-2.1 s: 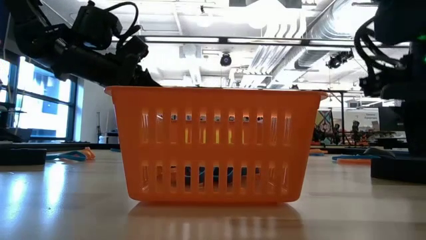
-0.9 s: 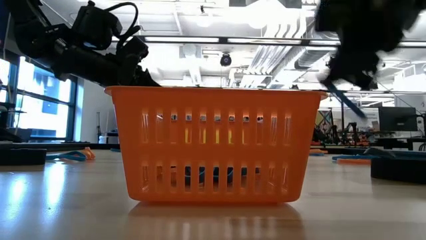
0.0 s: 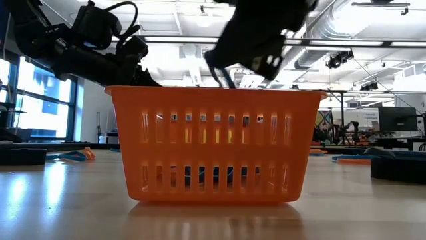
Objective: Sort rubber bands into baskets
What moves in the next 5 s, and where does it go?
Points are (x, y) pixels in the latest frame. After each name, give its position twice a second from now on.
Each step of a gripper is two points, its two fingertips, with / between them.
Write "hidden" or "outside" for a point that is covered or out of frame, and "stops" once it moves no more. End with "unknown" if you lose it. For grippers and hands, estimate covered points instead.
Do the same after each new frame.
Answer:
orange plastic basket: (215, 143) (215, 143) (215, 143) (215, 143) (215, 143) (215, 143) (200, 142) stops
blue rubber band: (224, 85) (218, 103) (216, 110) (221, 111) (225, 113) (225, 120) (180, 175) (177, 180) stops
robot's right gripper: (215, 63)/(215, 63) (208, 79)/(208, 79) (210, 75)/(213, 85) (216, 58)/(220, 81) (229, 48)/(230, 67) (209, 81)/(209, 82) (196, 75)/(197, 96) (222, 54)/(223, 77) outside outside outside

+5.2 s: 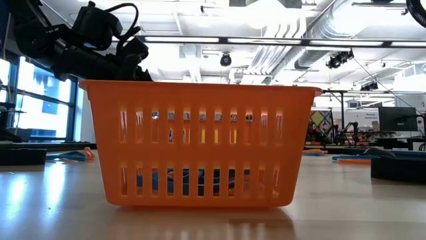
blue rubber band: hidden hidden hidden (282, 75) (225, 118) (205, 145) (194, 168) (190, 177) stops
robot's left gripper: (175, 99)/(175, 99) (175, 99)/(175, 99) (175, 99)/(175, 98) (175, 98)/(175, 98) (175, 99)/(175, 98) (175, 99)/(175, 99) (175, 99)/(175, 99) (175, 96)/(175, 96) (162, 79)/(162, 79) (147, 82)/(147, 82) (124, 79)/(124, 79)
robot's right gripper: outside outside (399, 51)/(398, 51) (257, 32)/(257, 32) (204, 81)/(204, 81) (201, 123)/(202, 124) (199, 83)/(202, 89) (203, 79)/(203, 80) (172, 72)/(172, 72) (185, 63)/(185, 63) (237, 60)/(237, 60)

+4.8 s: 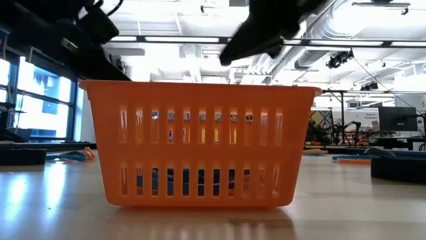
robot's left gripper: (134, 84)/(134, 84) (94, 47)/(94, 47) (30, 73)/(23, 71) outside outside outside (63, 133)/(63, 133) (194, 82)/(194, 82) (217, 97)/(217, 97) (223, 121)/(223, 121) (224, 122)/(224, 122)
robot's right gripper: (222, 60)/(222, 60) (245, 64)/(245, 64) (245, 63)/(245, 63) (248, 59)/(248, 59) (249, 59)/(249, 59) (249, 59)/(249, 59) (248, 59)/(248, 59) (256, 49)/(256, 49) stops

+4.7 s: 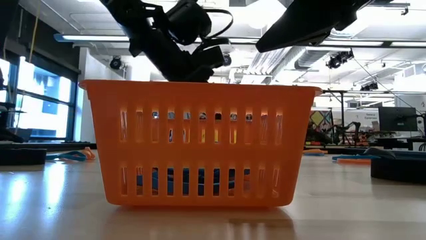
blue rubber band: (355, 157) (355, 157) (355, 157) (355, 157) (355, 157) (355, 157) (355, 157) (355, 157) (355, 157) (355, 157) (331, 139)
robot's left gripper: (224, 121)/(224, 121) (223, 122)/(223, 122) (226, 137)/(226, 137) (223, 144)/(223, 144) (229, 115)/(228, 116) (249, 92)/(251, 91) (243, 78)/(245, 74) (187, 60)/(186, 54) (169, 62)/(167, 56) stops
robot's right gripper: (259, 48)/(259, 48) (259, 48)/(259, 48) (259, 48)/(259, 48) (259, 49)/(259, 49) (259, 49)/(259, 49) (262, 53)/(262, 53) (270, 79)/(270, 79) (298, 98)/(298, 98) (330, 126)/(339, 126) (338, 159)/(348, 159) (323, 148)/(324, 148)

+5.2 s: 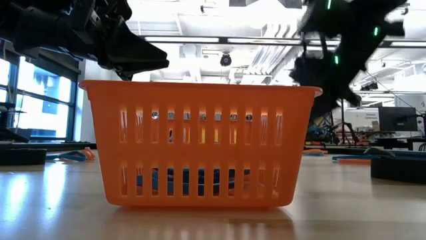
blue rubber band: (315, 126) (257, 66) hidden (214, 140) (212, 146) (210, 152) stops
robot's left gripper: (168, 62)/(166, 56) (169, 62)/(167, 56) (169, 64)/(168, 59) (169, 64)/(168, 59) (169, 65)/(167, 59) (166, 75)/(165, 70) (126, 104)/(124, 103) (73, 132)/(70, 133) (72, 149)/(68, 151) (69, 158)/(66, 160) (83, 149)/(83, 149)
robot's right gripper: (301, 126)/(301, 126) (254, 53)/(254, 53) (213, 82)/(213, 82) (209, 134)/(209, 134) (207, 119)/(211, 129) (220, 65)/(220, 67) (231, 93)/(231, 93) (238, 88)/(238, 88) stops

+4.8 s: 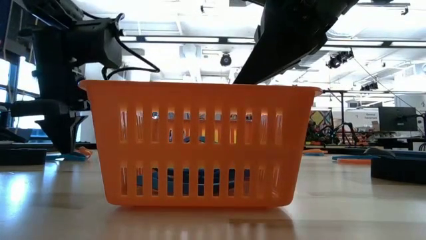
orange rubber band: (79, 153) (82, 154) (82, 153) (81, 152) (81, 152) hidden hidden hidden (159, 96) (168, 75) (171, 62)
robot's left gripper: (71, 157)/(71, 157) (83, 149)/(81, 149) (84, 149)/(76, 152) (75, 160)/(70, 162) (75, 142)/(75, 142) (92, 124)/(92, 124) (122, 103)/(122, 103) (135, 91)/(135, 91) (158, 78)/(158, 78) (172, 55)/(172, 55) (172, 38)/(172, 38)
robot's right gripper: (238, 88)/(238, 88) (243, 85)/(243, 85) (243, 85)/(243, 85) (243, 85)/(243, 85) (242, 85)/(242, 85) (243, 85)/(243, 85) (210, 65)/(210, 65) (169, 68)/(175, 72) (167, 87)/(176, 90) (170, 93)/(179, 96) (169, 85)/(178, 86)

